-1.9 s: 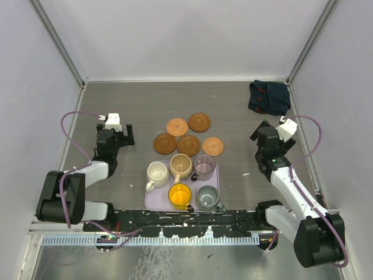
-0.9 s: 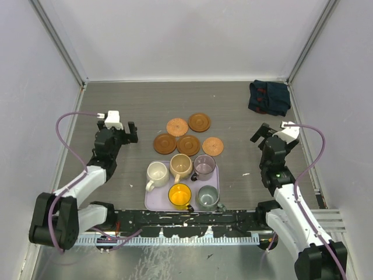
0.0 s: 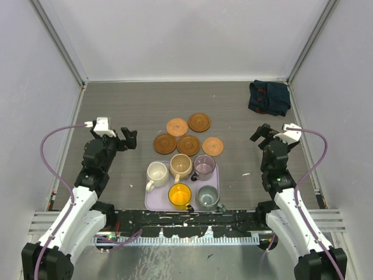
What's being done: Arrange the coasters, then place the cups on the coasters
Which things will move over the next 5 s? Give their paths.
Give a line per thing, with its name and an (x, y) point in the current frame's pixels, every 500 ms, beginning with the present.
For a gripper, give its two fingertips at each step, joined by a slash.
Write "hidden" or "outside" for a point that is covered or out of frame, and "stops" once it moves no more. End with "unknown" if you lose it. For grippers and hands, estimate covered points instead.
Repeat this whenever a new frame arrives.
brown wooden coaster: (165, 143) (165, 143) (165, 143) (165, 143) (165, 143) (165, 143) (165, 143) (165, 143) (165, 143) (165, 143) (159, 135)
orange woven coaster: (213, 146) (213, 146) (213, 146) (213, 146) (213, 146) (213, 146) (213, 146) (213, 146) (214, 142) (224, 133) (228, 129)
robot's left gripper: (115, 130)/(135, 130) (115, 132)/(135, 132) (116, 133)/(135, 133) (119, 135)/(138, 135) (133, 136)/(135, 136) (145, 132)/(145, 132) (156, 133)/(156, 133) (160, 141)/(160, 141) (158, 144)/(158, 144) (161, 142)/(161, 142) (156, 130)/(156, 130)
robot's right gripper: (260, 127)/(279, 137) (255, 131)/(274, 138) (242, 133)/(259, 136) (228, 134)/(245, 134) (226, 137)/(239, 137) (225, 129)/(226, 129) (215, 135)/(215, 135) (209, 143)/(209, 143) (211, 146)/(211, 146) (224, 132)/(224, 132) (229, 127)/(229, 127)

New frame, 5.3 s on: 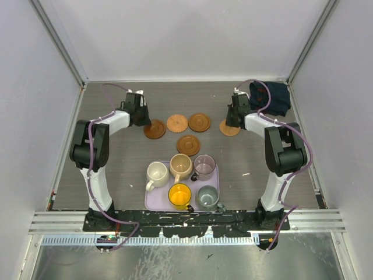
brown wooden coaster: (155, 129) (149, 125) (142, 122) (139, 120) stops
orange woven coaster: (177, 123) (177, 123) (177, 123) (177, 123) (177, 123) (177, 123) (177, 123) (176, 123) (168, 120) stops
brown wooden coaster: (199, 123) (199, 123) (199, 123) (199, 123) (199, 123) (199, 123) (199, 123) (199, 123) (195, 123) (192, 120) (189, 117)
robot's left gripper: (150, 123)/(150, 123) (141, 118)/(141, 118) (139, 118)/(140, 118) (140, 119)/(151, 115) (155, 121)/(166, 118) (175, 117)/(179, 116) (179, 123)/(183, 122) (175, 126)/(180, 125) (164, 122)/(168, 121) stops
robot's right gripper: (229, 123)/(229, 123) (225, 116)/(225, 116) (219, 114)/(223, 115) (204, 119)/(209, 119) (196, 124)/(201, 123) (197, 125)/(202, 124) (196, 125)/(201, 124) (194, 126)/(199, 125) (188, 123)/(193, 123) (182, 117)/(186, 117) (182, 116)/(187, 115)

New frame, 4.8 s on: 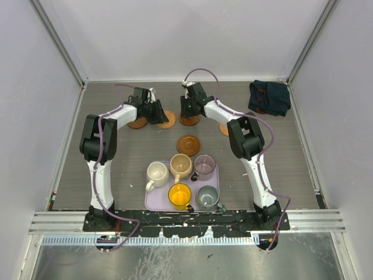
orange woven coaster: (230, 127) (230, 127) (230, 127) (230, 127) (230, 127) (230, 127) (230, 127) (230, 127) (230, 127) (227, 124) (221, 119)
robot's left gripper: (163, 122)/(168, 120) (163, 122)/(167, 120) (162, 119)/(167, 117) (163, 119)/(168, 117) (164, 120)/(168, 118) (164, 122)/(169, 120) (163, 118)/(171, 115) (163, 120)/(171, 116) (159, 134)/(170, 133) (157, 136)/(169, 135) (155, 139)/(167, 138)
robot's right gripper: (181, 116)/(186, 115) (185, 111)/(190, 110) (184, 113)/(189, 112) (185, 120)/(190, 119) (186, 121)/(190, 120) (186, 121)/(190, 120) (185, 114)/(190, 113) (214, 115)/(217, 115) (225, 123)/(229, 123) (227, 124)/(231, 124) (219, 118)/(222, 118)

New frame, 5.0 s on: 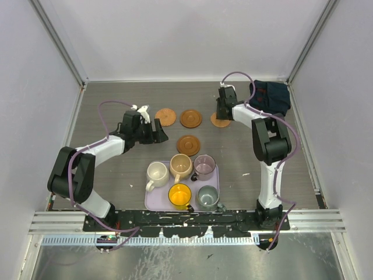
brown wooden coaster: (188, 145) (188, 145) (188, 145) (188, 145) (188, 145) (188, 145) (198, 145) (223, 141) (237, 130) (240, 121) (239, 118)
robot's left gripper: (155, 139)/(167, 138) (155, 139)/(167, 137) (155, 139)/(167, 138) (154, 141)/(167, 140) (153, 142)/(166, 141) (146, 149)/(160, 148) (145, 149)/(159, 148) (145, 149)/(159, 148) (145, 149)/(159, 148) (143, 148)/(158, 147) (141, 146)/(156, 144)
robot's right gripper: (218, 118)/(222, 118) (212, 117)/(216, 116) (211, 118)/(215, 118) (198, 130)/(201, 130) (191, 143)/(194, 142) (188, 147)/(191, 146) (196, 144)/(199, 144) (225, 140)/(227, 140) (240, 125)/(242, 126) (239, 118)/(242, 118) (238, 115)/(241, 115)

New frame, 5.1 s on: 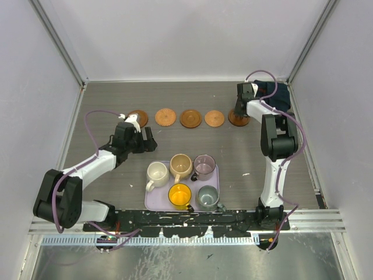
robot's left gripper: (140, 145)/(156, 144) (136, 142)/(153, 140) (127, 132)/(144, 128) (118, 128)/(135, 123) (121, 126)/(139, 123) (125, 139)/(144, 138) (139, 158)/(158, 161) (137, 161)/(156, 163) (136, 162)/(155, 164) stops
robot's right gripper: (238, 115)/(241, 115) (236, 113)/(241, 114) (225, 112)/(229, 113) (223, 116)/(228, 116) (233, 114)/(239, 115) (236, 124)/(242, 124) (217, 147)/(225, 146) (207, 168)/(218, 165) (195, 177)/(214, 172) (194, 174)/(214, 171) (206, 173)/(226, 173)

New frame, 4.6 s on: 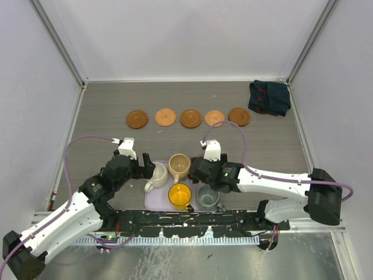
purple mug: (205, 167) (207, 166) (208, 166) (209, 166) (209, 166) (209, 166) (208, 165) (211, 163) (225, 147) (242, 123) (242, 113)
robot's right gripper: (197, 173)/(217, 171) (209, 172)/(230, 173) (209, 170)/(228, 171) (199, 173)/(218, 173) (202, 179)/(218, 178) (206, 179)/(214, 179) (207, 177)/(212, 177) (208, 176)/(211, 176) (220, 159)/(224, 160) (246, 134)/(249, 134) (242, 121)/(245, 121)

